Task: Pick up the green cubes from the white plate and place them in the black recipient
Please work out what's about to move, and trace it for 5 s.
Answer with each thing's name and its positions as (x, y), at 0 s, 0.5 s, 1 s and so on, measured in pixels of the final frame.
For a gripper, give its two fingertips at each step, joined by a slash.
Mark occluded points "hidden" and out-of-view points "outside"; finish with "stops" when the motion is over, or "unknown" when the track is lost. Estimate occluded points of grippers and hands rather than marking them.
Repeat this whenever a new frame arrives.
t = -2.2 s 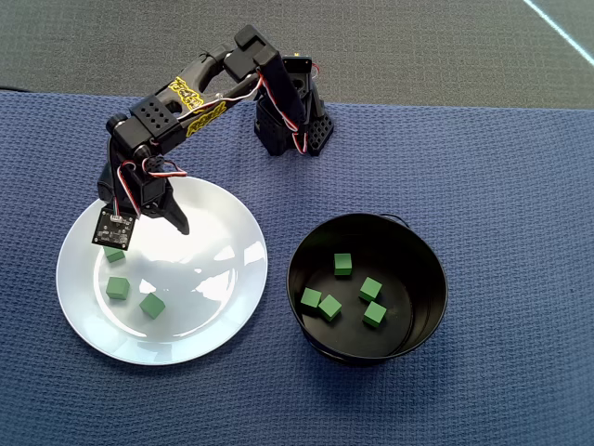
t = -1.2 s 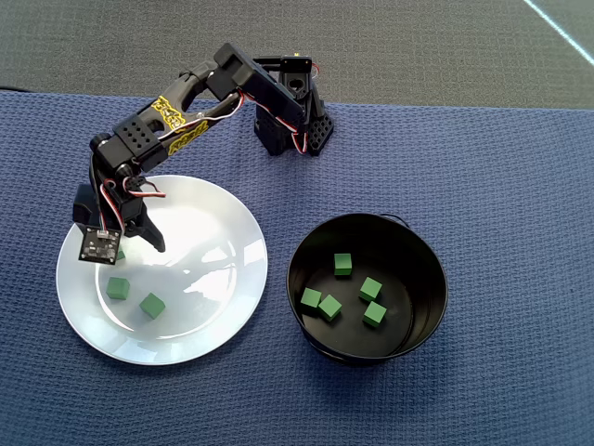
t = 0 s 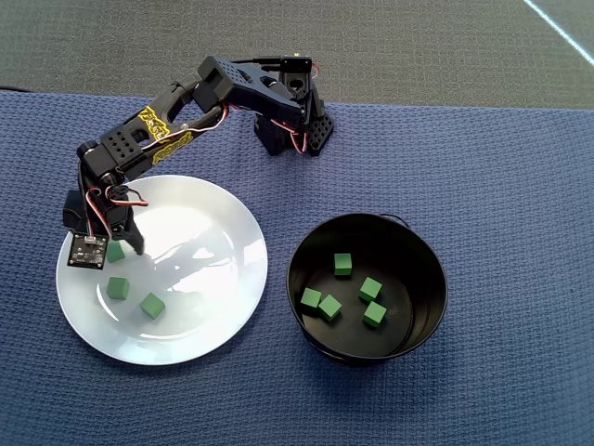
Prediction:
green cube: (115, 251) (109, 252) hidden (121, 252) (147, 233) (249, 240) (309, 269) (315, 295) (321, 321) (323, 331) (323, 331)
green cube: (374, 314) (374, 314) (374, 314) (374, 314) (374, 314) (374, 314) (376, 313) (380, 312) (384, 310) stops
gripper: (88, 252)/(124, 257) (84, 254)/(103, 257) (81, 256)/(90, 257) (94, 262)/(97, 263) (138, 222)/(141, 224) (254, 242)/(256, 245) (352, 281)/(353, 284) (354, 289)/(362, 319) (206, 259)/(188, 269) (157, 258)/(124, 261) (163, 277)/(133, 287)

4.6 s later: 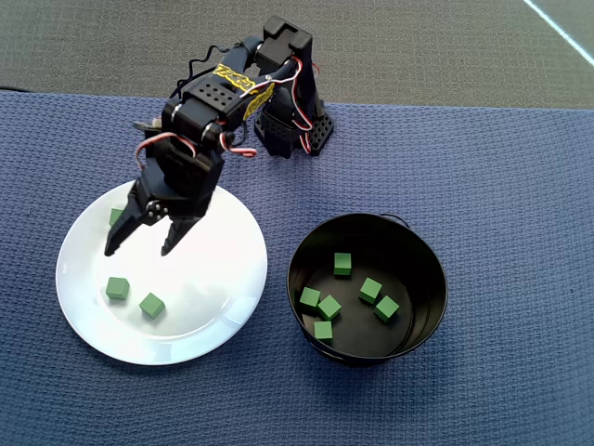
green cube: (152, 306) (152, 306) (152, 306) (152, 306) (152, 306) (157, 302) (176, 276) (203, 237) (377, 256) (394, 285) (394, 285)
gripper: (160, 258)/(123, 260) (145, 279)/(121, 288) (144, 267)/(129, 281) (166, 286)/(151, 307) (169, 291)/(155, 313) (160, 290)/(148, 307) (157, 290)/(155, 293) (203, 232)/(200, 235) (363, 251)/(365, 256) (287, 243)/(281, 265) (141, 248)/(127, 271)

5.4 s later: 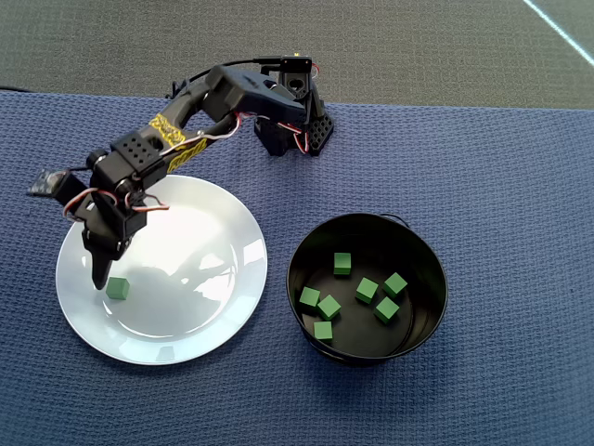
green cube: (118, 288) (121, 282) (125, 275) (129, 260) (204, 230) (324, 258) (347, 296) (353, 298) stops
green cube: (367, 290) (367, 290) (367, 290) (367, 290) (367, 290) (367, 290) (369, 287) (375, 280) stops
gripper: (120, 256)/(107, 280) (118, 266)/(107, 289) (120, 267)/(115, 277) (121, 260)/(119, 263) (181, 220)/(179, 222) (332, 251)/(333, 254) (331, 256)/(338, 285) (181, 226)/(168, 247) (163, 216)/(149, 244) (170, 224)/(161, 254) (167, 221)/(158, 250)

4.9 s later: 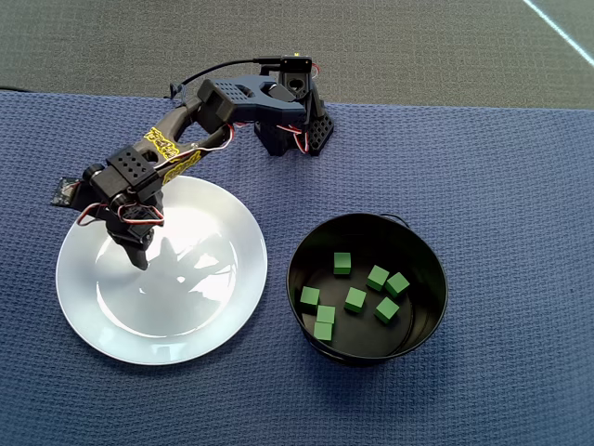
green cube: hidden (120, 218) (120, 218) (120, 218) (120, 218) (120, 218) (126, 216) (125, 204) (212, 229) (322, 282) (338, 286)
gripper: (169, 223)/(160, 251) (169, 207)/(161, 234) (154, 189)/(143, 214) (142, 195)/(131, 219) (133, 203)/(123, 224) (134, 204)/(127, 220) (134, 204)/(132, 207) (135, 195)/(134, 198) (196, 210)/(194, 213) (338, 267)/(339, 270) (309, 238)/(310, 252)

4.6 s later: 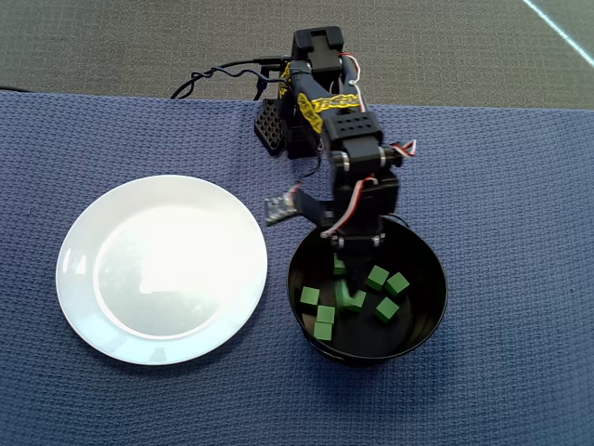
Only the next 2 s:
green cube: (344, 294) (336, 284) (328, 275) stops
gripper: (349, 269)/(351, 283) (287, 218)/(287, 224) (265, 182)/(265, 182) (273, 186)/(273, 186) (274, 186)/(274, 186)

